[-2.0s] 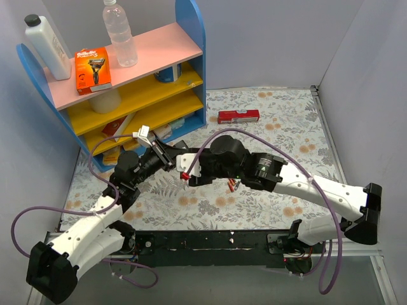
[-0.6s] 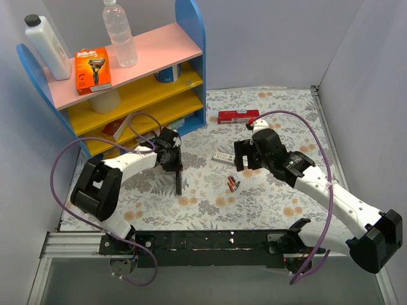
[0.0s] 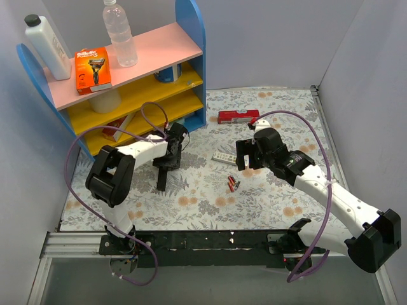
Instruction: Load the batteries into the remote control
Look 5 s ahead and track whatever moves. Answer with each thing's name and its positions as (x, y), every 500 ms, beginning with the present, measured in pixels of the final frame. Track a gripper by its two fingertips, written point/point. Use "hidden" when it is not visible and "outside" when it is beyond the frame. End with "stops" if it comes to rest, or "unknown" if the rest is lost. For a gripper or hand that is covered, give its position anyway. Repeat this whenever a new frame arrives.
black remote control: (163, 174) (175, 176) stops
white remote control: (230, 159) (230, 159) (230, 159) (230, 159) (230, 159) (230, 159) (230, 159) (230, 159) (230, 159) (231, 158) (219, 163)
robot's left gripper: (159, 167)/(171, 168) (170, 167)/(189, 170) (167, 160)/(189, 158) (141, 144)/(160, 133) (108, 153)/(124, 139) (107, 164)/(122, 148) (113, 164)/(129, 148) (118, 166)/(135, 152) (126, 164)/(143, 152) (135, 164)/(153, 153) (158, 150)/(178, 161)
robot's right gripper: (237, 161)/(257, 156) (238, 160)/(258, 157) (240, 157)/(261, 155) (252, 144)/(274, 143) (267, 144)/(291, 144) (263, 153)/(286, 150) (244, 164)/(265, 160) (229, 160)/(244, 154) (232, 163)/(241, 157) (234, 163)/(239, 159) (223, 166)/(228, 161)

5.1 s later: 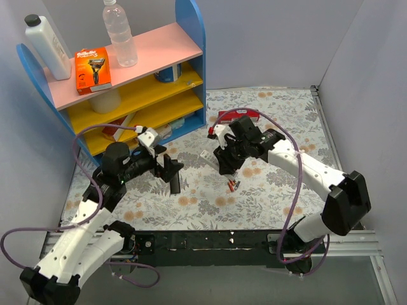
white remote control: (216, 164) (213, 173) (214, 175) (212, 180) (209, 180) (199, 150) (201, 147) (174, 147) (179, 152) (183, 154) (189, 159)
robot's left gripper: (166, 148)/(183, 164) (194, 154)/(199, 175) (210, 169)/(210, 184) (210, 175)/(210, 183) (198, 179)/(200, 182) (189, 158)/(189, 158) (191, 157)/(190, 156) (192, 158)/(193, 158) (197, 160)/(198, 161) (201, 165)/(203, 166) (207, 174)/(208, 175)
robot's right gripper: (221, 172)/(224, 166) (220, 182)/(222, 174) (223, 184)/(224, 176) (222, 187)/(223, 179) (215, 174)/(226, 159) (211, 159)/(220, 151) (203, 147)/(209, 142) (203, 139)/(203, 139) (205, 149)/(207, 147) (198, 149)/(207, 141) (186, 151)/(193, 144)

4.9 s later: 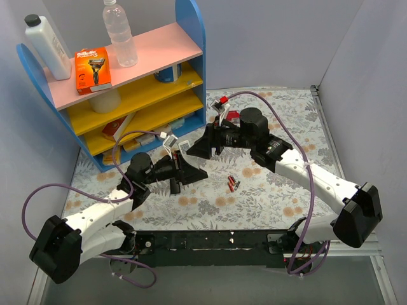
white remote control: (188, 159) (191, 163) (194, 169) (196, 175) (196, 170) (193, 168) (194, 165) stops
white battery cover: hidden hidden hidden (201, 188) (202, 184) (200, 179) (202, 176) stops
robot's left gripper: (207, 173)/(208, 175) (208, 178)/(208, 180) (202, 166)/(206, 173) (203, 164)/(203, 166) (199, 161)/(201, 161) (194, 159)/(195, 158) (194, 155)/(196, 154) stops
robot's right gripper: (187, 151)/(194, 143) (185, 148)/(187, 146) (187, 154)/(188, 153) (191, 155)/(191, 154) (196, 154)/(204, 148) (208, 173)/(220, 168) (201, 169)/(214, 169) (199, 167)/(211, 167) (201, 168)/(210, 170) (205, 173)/(213, 175) (202, 168)/(213, 170)

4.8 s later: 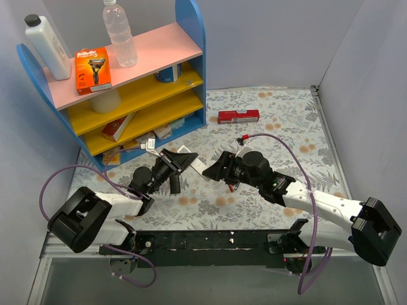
white battery cover: (203, 173) (204, 173) (204, 173) (207, 177) (207, 177) (206, 174) (204, 170) (204, 171) (206, 173) (209, 175) (213, 191)
robot's right gripper: (204, 171)/(214, 173) (199, 166)/(210, 168) (199, 165)/(207, 167) (202, 170)/(209, 173) (205, 172)/(212, 174) (205, 171)/(215, 175) (203, 167)/(214, 171) (197, 163)/(208, 167) (200, 165)/(205, 168) (202, 165)/(212, 168) (200, 159)/(213, 159)

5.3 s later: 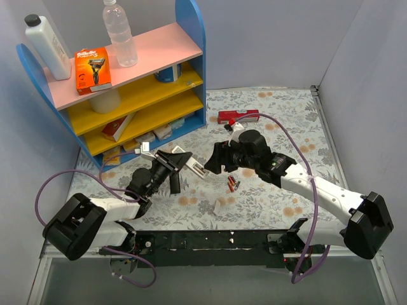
white remote control: (190, 162) (186, 169) (182, 178) (183, 182) (185, 184) (186, 186) (186, 187) (188, 184) (189, 181) (191, 176) (193, 169)
red battery: (231, 180) (231, 180) hidden hidden (231, 180) (231, 180) (230, 179) (228, 179) (216, 165) (209, 163) (205, 171)
red battery: (231, 187) (231, 187) (231, 187) (231, 187) (231, 187) (231, 187) (231, 188) (229, 192) (226, 195) stops
robot's left gripper: (189, 153)/(190, 152) (185, 160)/(186, 158) (182, 169)/(184, 168) (184, 176)/(187, 174) (187, 177)/(189, 176) (187, 178)/(190, 177) (188, 178)/(190, 177) (190, 176)/(191, 175) (191, 174)/(192, 173) (197, 159)/(198, 159) (197, 157)/(198, 157)
robot's right gripper: (205, 165)/(218, 161) (229, 184)/(237, 181) (231, 186)/(234, 184) (230, 180)/(232, 179) (231, 180)/(232, 179) (230, 180)/(231, 179) (226, 177)/(230, 176) (226, 174)/(226, 174) (218, 150)/(218, 150) (196, 168)/(196, 168) (198, 167)/(198, 167)

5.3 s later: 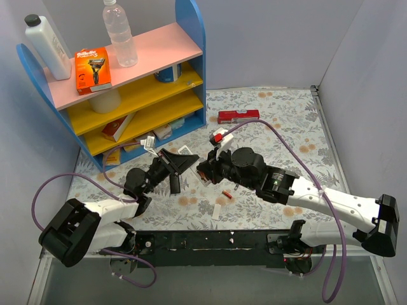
robot's right gripper: (198, 165)/(198, 165) (198, 169)/(198, 169) (199, 170)/(199, 170) (199, 170)/(199, 170) (201, 170)/(201, 170) (200, 170)/(200, 170) (201, 172)/(201, 172) (200, 173)/(200, 173) (198, 173)/(199, 172) (197, 175)/(201, 171) (196, 177)/(204, 168)

